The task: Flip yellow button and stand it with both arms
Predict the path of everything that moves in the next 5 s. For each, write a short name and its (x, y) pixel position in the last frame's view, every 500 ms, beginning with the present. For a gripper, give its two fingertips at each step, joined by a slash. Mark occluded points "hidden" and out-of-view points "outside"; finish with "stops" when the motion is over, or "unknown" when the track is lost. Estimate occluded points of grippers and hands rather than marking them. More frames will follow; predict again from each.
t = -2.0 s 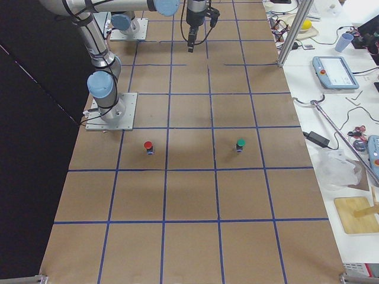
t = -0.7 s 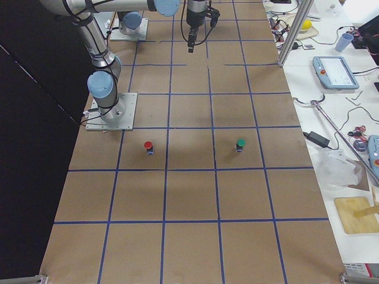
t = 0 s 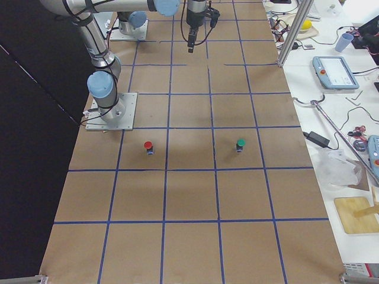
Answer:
robot's left gripper: outside/(197, 1) (193, 1)/(194, 7) (192, 3)/(194, 9) (191, 5)/(194, 10) (192, 6)/(194, 9) (194, 6)/(195, 8) (196, 1)/(197, 2) (198, 9)/(199, 7) (201, 7)/(201, 1) outside outside
robot's right gripper: (194, 41)/(191, 52) (194, 41)/(191, 52) (194, 42)/(190, 53) (194, 42)/(190, 53) (193, 42)/(190, 53) (193, 43)/(190, 54) (194, 43)/(190, 54) (198, 47)/(192, 59) (207, 33)/(194, 44) (214, 13)/(198, 23) outside/(194, 7)

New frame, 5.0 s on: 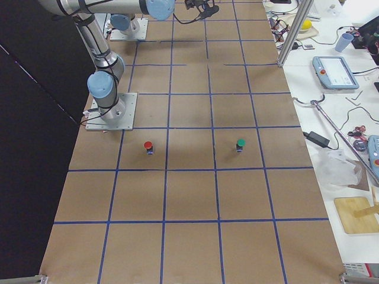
yellow push button: hidden hidden hidden hidden hidden hidden (201, 64) (201, 81) (201, 103) (200, 122) (199, 134)
robot's left gripper: outside outside outside outside outside (203, 5)/outside (209, 7)/outside (210, 2)/(212, 1) outside outside outside
robot's right gripper: outside/(194, 7) outside/(190, 3) outside/(191, 2) outside/(194, 1) outside/(195, 2) (203, 16)/(197, 21) (202, 46)/(198, 52) (204, 76)/(205, 83) (202, 96)/(206, 102) (202, 116)/(207, 120) (197, 133)/(203, 136)

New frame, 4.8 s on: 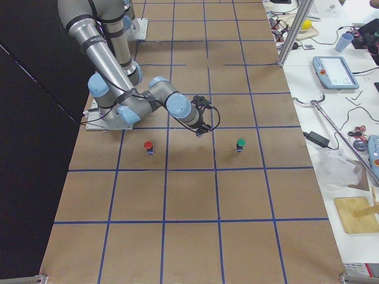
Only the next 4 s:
yellow push button: (200, 132) (198, 136) (197, 140) stops
robot's right gripper: (199, 126)/(206, 129) (195, 137)/(201, 139) (195, 137)/(202, 140) (192, 136)/(203, 142) (193, 124)/(203, 138) (204, 94)/(205, 111) (209, 67)/(204, 82) (201, 42)/(196, 54) (195, 37)/(190, 48)

